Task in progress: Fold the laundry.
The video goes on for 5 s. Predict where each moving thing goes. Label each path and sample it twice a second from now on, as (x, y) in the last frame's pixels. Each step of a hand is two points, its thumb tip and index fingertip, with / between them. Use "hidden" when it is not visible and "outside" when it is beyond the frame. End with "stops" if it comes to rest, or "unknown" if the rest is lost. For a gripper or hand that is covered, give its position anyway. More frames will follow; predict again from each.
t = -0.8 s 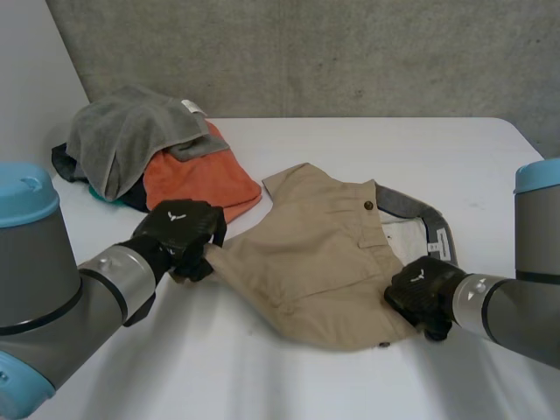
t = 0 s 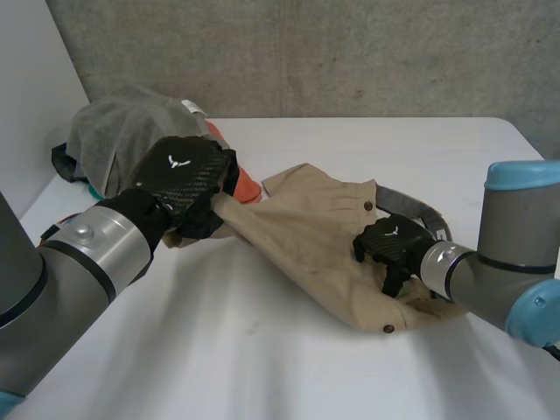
khaki shorts: (331, 245) (337, 236) (367, 83) (341, 176) (327, 215) (329, 231) (346, 279) (388, 108) (414, 158) (418, 182) (418, 182)
left robot hand: (215, 222)/(233, 187) (191, 222)/(205, 191) outside (231, 262)/(247, 228) (222, 276)/(239, 237) (213, 308)/(234, 267) (209, 367)/(245, 325) outside (239, 210)/(252, 152) (240, 215)/(251, 156) (233, 220)/(245, 157)
right robot hand: (388, 292)/(359, 257) (435, 204)/(419, 191) outside (427, 265)/(413, 254) (432, 265)/(419, 254) (449, 279)/(436, 269) (483, 329)/(463, 320) outside (442, 131)/(430, 110) (452, 196)/(435, 141) (446, 258)/(439, 229)

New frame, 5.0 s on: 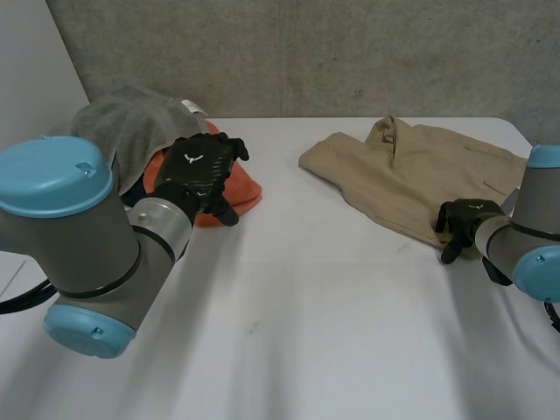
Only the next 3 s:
khaki shorts: (418, 182) (418, 176) (420, 176) (402, 195) (384, 156) (367, 102) (350, 48)
left robot hand: (233, 220)/(245, 157) (226, 225)/(238, 160) (223, 231)/(236, 164) (246, 230)/(259, 161) outside outside outside
right robot hand: (446, 258)/(439, 229) (453, 225)/(446, 207) (457, 225)/(450, 206) (416, 169)/(407, 148) outside outside outside

